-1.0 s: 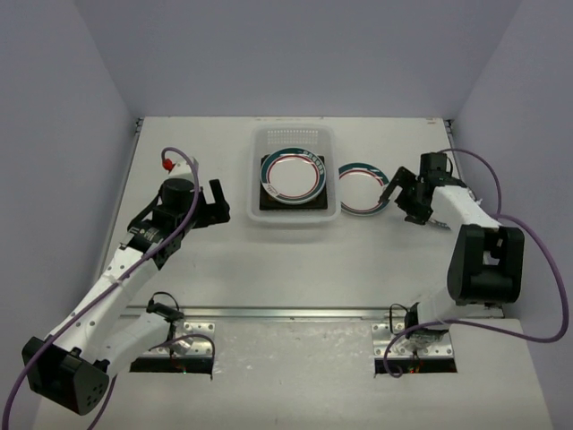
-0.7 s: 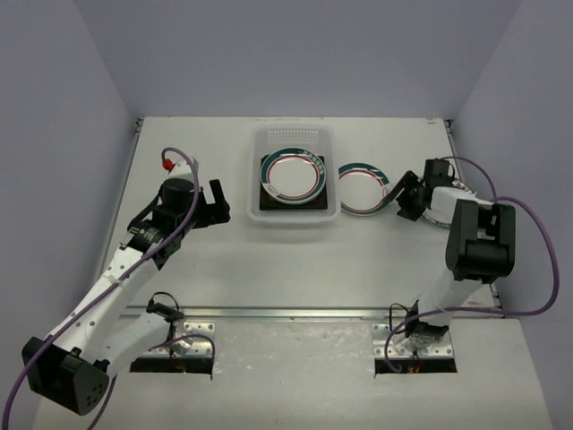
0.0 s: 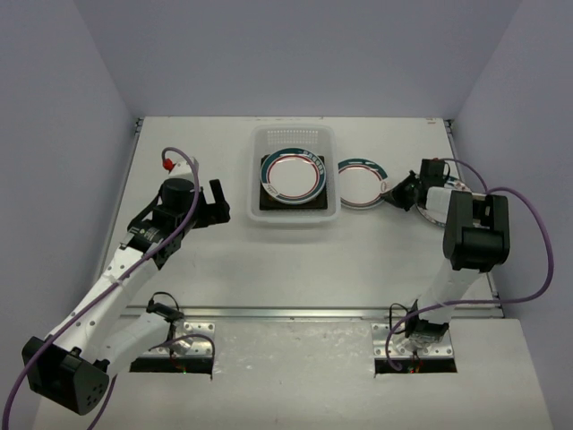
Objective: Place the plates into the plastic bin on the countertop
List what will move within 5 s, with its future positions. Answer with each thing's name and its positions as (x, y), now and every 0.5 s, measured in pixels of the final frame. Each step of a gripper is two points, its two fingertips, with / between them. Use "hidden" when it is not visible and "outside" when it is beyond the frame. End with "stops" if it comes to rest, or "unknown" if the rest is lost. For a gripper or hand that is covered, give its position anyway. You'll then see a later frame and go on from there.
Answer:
white plate with green and red rim: (361, 184) (386, 153) (337, 164) (297, 172) (296, 172) stops
white plate with lettered teal rim: (445, 201) (445, 201) (445, 201) (445, 201) (445, 201) (445, 201) (445, 201) (445, 200) (442, 198) (431, 185) (394, 148)
robot's right gripper: (385, 196)/(385, 196) (412, 165)/(412, 165) (353, 134)/(353, 134) (326, 167)/(326, 167) (322, 136)/(342, 144) (394, 176)/(419, 194) (429, 233)/(433, 263) (440, 212)/(439, 237) (437, 222)/(437, 224) (433, 211)/(433, 211) (414, 155)/(414, 155)

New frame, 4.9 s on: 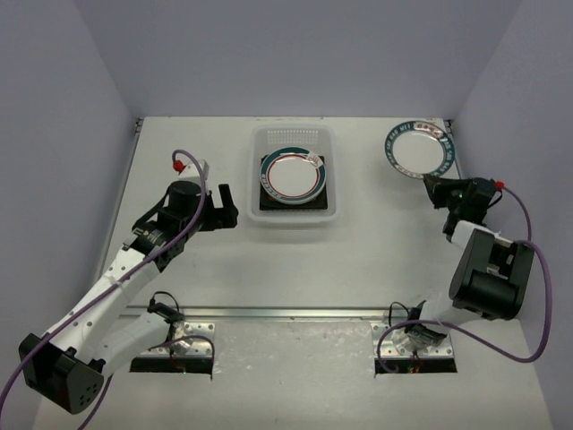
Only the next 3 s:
white plate with lettered teal rim: (419, 150) (323, 143) (303, 162) (295, 172) stops
robot's left gripper: (203, 210)/(235, 211) (197, 209)/(230, 208) (196, 209)/(229, 208) (196, 209)/(229, 208) (179, 208)/(212, 202) (157, 203)/(192, 193) (141, 205)/(176, 191)
robot's right gripper: (425, 174)/(425, 174) (348, 149)/(348, 149) (328, 163)/(329, 164) (315, 159)/(338, 166) (350, 180)/(380, 181) (393, 216)/(428, 216) (389, 220)/(424, 217)

